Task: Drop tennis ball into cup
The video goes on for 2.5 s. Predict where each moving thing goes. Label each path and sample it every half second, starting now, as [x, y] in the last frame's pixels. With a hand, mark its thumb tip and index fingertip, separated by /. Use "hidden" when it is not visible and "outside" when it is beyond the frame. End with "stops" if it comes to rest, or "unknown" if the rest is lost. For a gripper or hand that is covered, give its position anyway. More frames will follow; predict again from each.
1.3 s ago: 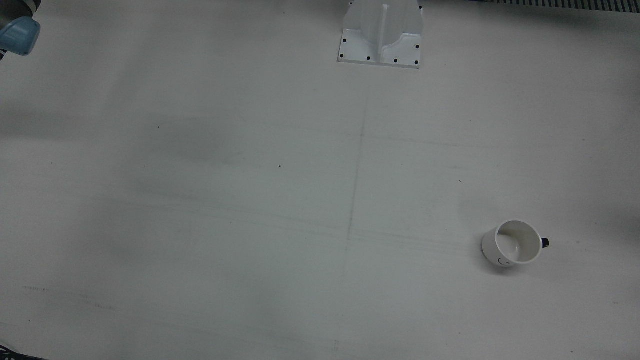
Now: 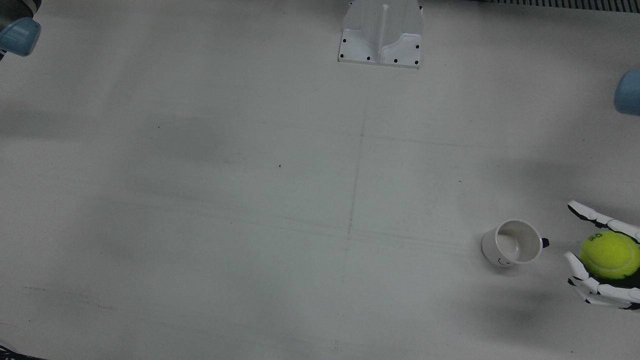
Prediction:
yellow-green tennis ball: [610, 255] [594, 245] [578, 234] [561, 224] [541, 234] [520, 243]
white five-fingered robot hand: [570, 204]/[567, 254] [563, 194]/[554, 250] [555, 184]/[540, 245] [548, 174]/[527, 241] outside outside

